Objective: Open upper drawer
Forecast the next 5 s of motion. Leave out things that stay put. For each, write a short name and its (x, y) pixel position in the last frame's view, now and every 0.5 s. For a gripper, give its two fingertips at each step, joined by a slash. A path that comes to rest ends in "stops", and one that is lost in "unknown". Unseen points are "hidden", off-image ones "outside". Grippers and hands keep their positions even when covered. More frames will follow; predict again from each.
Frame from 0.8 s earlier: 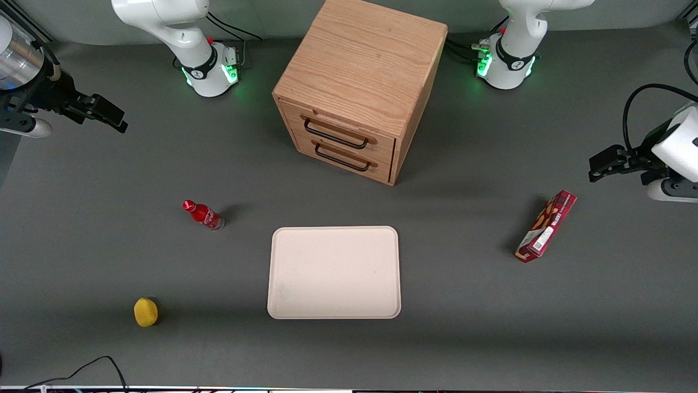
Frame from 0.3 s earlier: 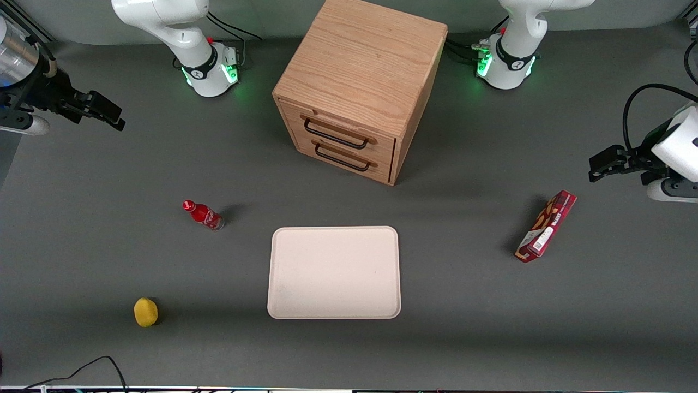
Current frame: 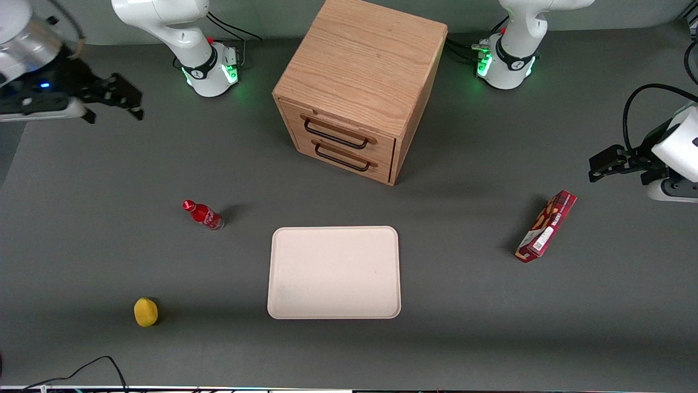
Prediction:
upper wooden drawer: (356, 90) (356, 90) (356, 90) (356, 90) (356, 90) (356, 90) (348, 106) (337, 131) (326, 155) (318, 172) (317, 173)
gripper: (97, 120)/(141, 117) (213, 138)/(241, 107) (286, 160)/(305, 129) (317, 160)/(333, 129) (319, 160)/(335, 130) (318, 168)/(335, 138) (315, 189)/(332, 160) (298, 214)/(318, 186) (284, 239)/(304, 209) (266, 263)/(286, 231) (220, 232)/(252, 197)

